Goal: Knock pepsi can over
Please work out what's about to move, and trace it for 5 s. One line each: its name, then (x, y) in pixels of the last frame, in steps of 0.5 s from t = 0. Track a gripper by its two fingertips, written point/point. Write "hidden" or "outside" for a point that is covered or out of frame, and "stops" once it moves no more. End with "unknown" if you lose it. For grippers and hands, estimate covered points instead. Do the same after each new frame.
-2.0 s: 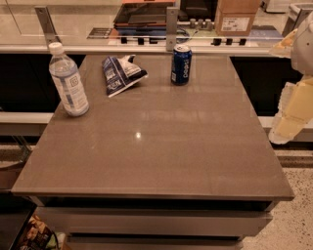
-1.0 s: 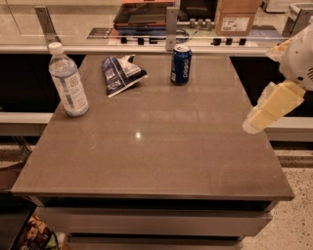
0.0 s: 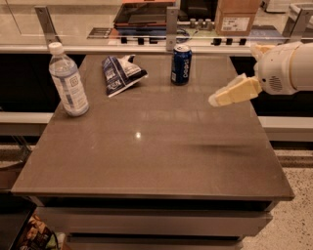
robot gripper with yellow fingers: (211, 101)/(253, 47) (204, 94)/(245, 47) (196, 87)/(236, 46) (190, 80)/(229, 43) (184, 76)/(222, 43) (180, 75)/(216, 46) (177, 74)/(211, 47) (174, 73)/(206, 47) (170, 75)/(201, 51) (168, 73)/(193, 53) (168, 68)/(181, 58)

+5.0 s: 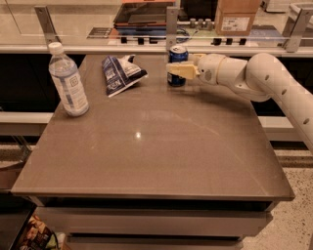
blue pepsi can: (178, 66) (176, 66) (174, 66) (175, 64) (181, 59) (189, 57) (197, 59) (201, 64) (202, 70) (202, 74) (200, 77)
robot gripper with yellow fingers: (168, 68)/(181, 58) (167, 67)/(179, 59) (166, 67)/(177, 58) (166, 65)/(178, 56) (173, 61)/(184, 51) (180, 59)/(190, 50) (187, 61)/(196, 51) (190, 66)/(199, 56) (192, 72)/(201, 63) (191, 78)/(201, 69) (188, 82)/(199, 72)

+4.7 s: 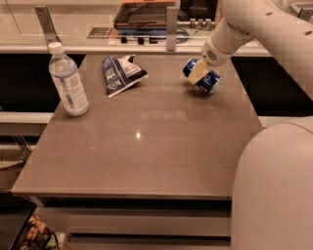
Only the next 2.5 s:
blue pepsi can: (202, 76) (199, 77) (196, 79) stops
robot gripper with yellow fingers: (190, 81)/(201, 71) (187, 83)/(198, 73) (184, 85)/(195, 74) (183, 85)/(195, 74) (180, 89)/(198, 71) (177, 93)/(202, 67)

